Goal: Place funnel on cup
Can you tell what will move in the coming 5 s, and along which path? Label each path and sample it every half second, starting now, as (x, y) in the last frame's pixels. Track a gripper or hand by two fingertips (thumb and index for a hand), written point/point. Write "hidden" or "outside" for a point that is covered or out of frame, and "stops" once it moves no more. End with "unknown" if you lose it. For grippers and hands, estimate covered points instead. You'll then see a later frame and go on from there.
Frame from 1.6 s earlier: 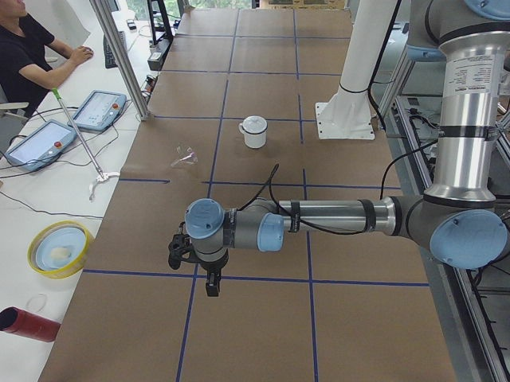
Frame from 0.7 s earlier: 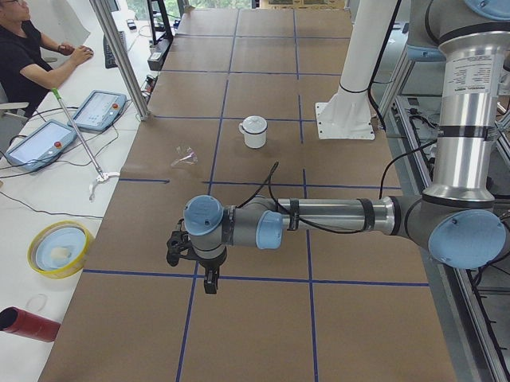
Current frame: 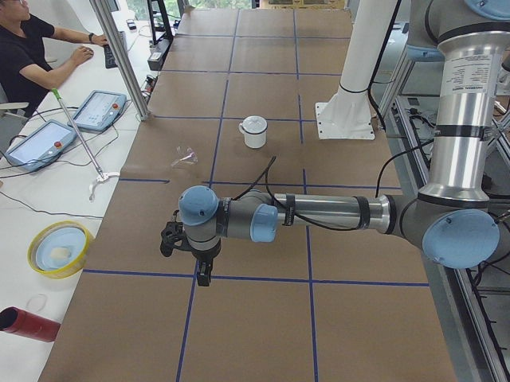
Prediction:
robot's left gripper: (207, 280)/(212, 251) (198, 257)/(205, 230) (204, 195)/(210, 173) (219, 152)/(224, 133) (234, 126)/(237, 110) (250, 118)/(250, 103) (250, 123)/(250, 110) (253, 126)/(253, 115) (254, 125)/(254, 117) (254, 123)/(255, 118) (254, 119)/(255, 114)

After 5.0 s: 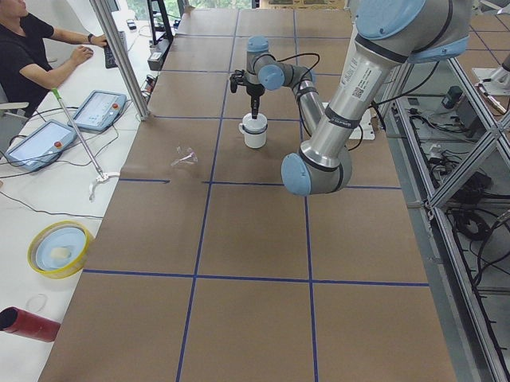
white round lid: (255, 121) (250, 125) (245, 133) (245, 153) (246, 165) (248, 166) stops
robot's left gripper: (254, 119)/(255, 114) (246, 116)/(247, 111) (246, 135)/(248, 129) (247, 154)/(248, 148) (244, 165)/(245, 160) (247, 166)/(248, 161) (248, 165)/(251, 153) (237, 155)/(240, 140) (220, 145)/(216, 128) (206, 144)/(194, 128) (200, 143)/(185, 129)

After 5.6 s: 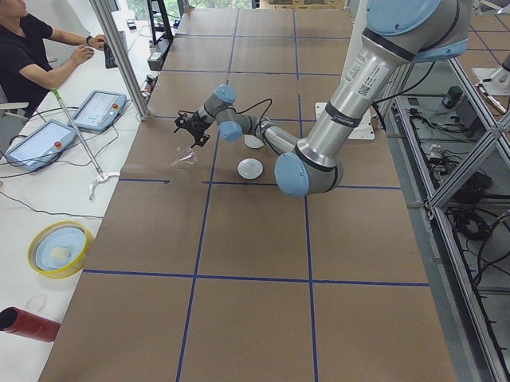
clear funnel: (185, 157) (185, 157) (185, 157) (186, 153) (190, 142) (194, 132) (212, 125) (229, 118) (244, 112) (253, 110) (254, 113)
human hand (as seen in image) on the left: (86, 49)/(94, 50) (86, 49)/(94, 50) (86, 49)/(94, 50) (86, 49)/(94, 50) (86, 49)/(94, 50) (86, 48)/(94, 50) (64, 35)/(66, 35) (57, 32)/(55, 31) (61, 38)/(58, 36) stops
human hand (as seen in image) on the right: (99, 49)/(106, 46) (99, 49)/(106, 46) (99, 49)/(107, 46) (100, 48)/(107, 46) (101, 48)/(108, 45) (100, 47)/(108, 44) (55, 45)/(52, 48) (37, 47)/(30, 52) (43, 51)/(35, 56) stops
robot's left gripper: (191, 148)/(176, 134) (187, 153)/(173, 140) (182, 152)/(174, 144) (177, 144)/(176, 143) (177, 128)/(176, 128) (192, 118)/(191, 117) (209, 114)/(209, 114) (232, 107)/(232, 106) (249, 100)/(249, 99) (255, 102)/(255, 102) (256, 106)/(256, 105)

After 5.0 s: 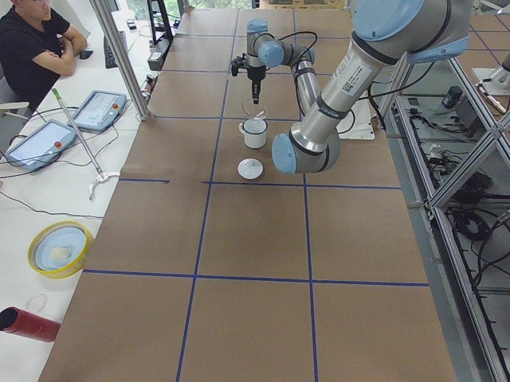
clear funnel: (254, 112) (255, 121) (256, 125) stops
robot's left gripper: (256, 106)/(256, 105) (256, 109)/(256, 108) (255, 111)/(257, 102) (247, 109)/(251, 96) (218, 126)/(225, 111) (181, 185)/(194, 167) (194, 256)/(207, 232) (216, 292)/(224, 264) (229, 297)/(233, 268) (229, 290)/(234, 261) (229, 289)/(233, 259)

